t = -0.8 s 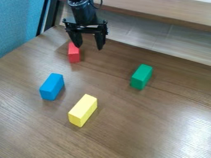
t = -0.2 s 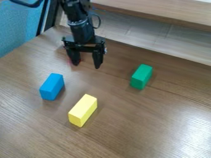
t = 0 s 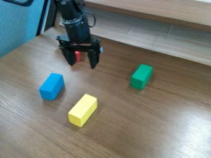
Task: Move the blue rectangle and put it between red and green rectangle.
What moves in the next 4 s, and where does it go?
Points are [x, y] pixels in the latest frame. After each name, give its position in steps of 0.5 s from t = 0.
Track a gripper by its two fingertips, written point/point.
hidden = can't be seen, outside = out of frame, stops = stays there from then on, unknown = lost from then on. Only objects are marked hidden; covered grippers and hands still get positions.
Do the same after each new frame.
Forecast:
blue rectangular block: [52, 87] [52, 87] [52, 87] [52, 87] [58, 79] [78, 61] [93, 68] [95, 68] [97, 68]
black robot gripper: [72, 66]/[93, 69] [49, 70]/[71, 74] [41, 81]/[62, 83] [38, 89]/[59, 90] [49, 82]/[66, 83] [71, 64]/[86, 66] [86, 70]/[100, 73] [85, 68]/[102, 71] [84, 66]/[103, 70]

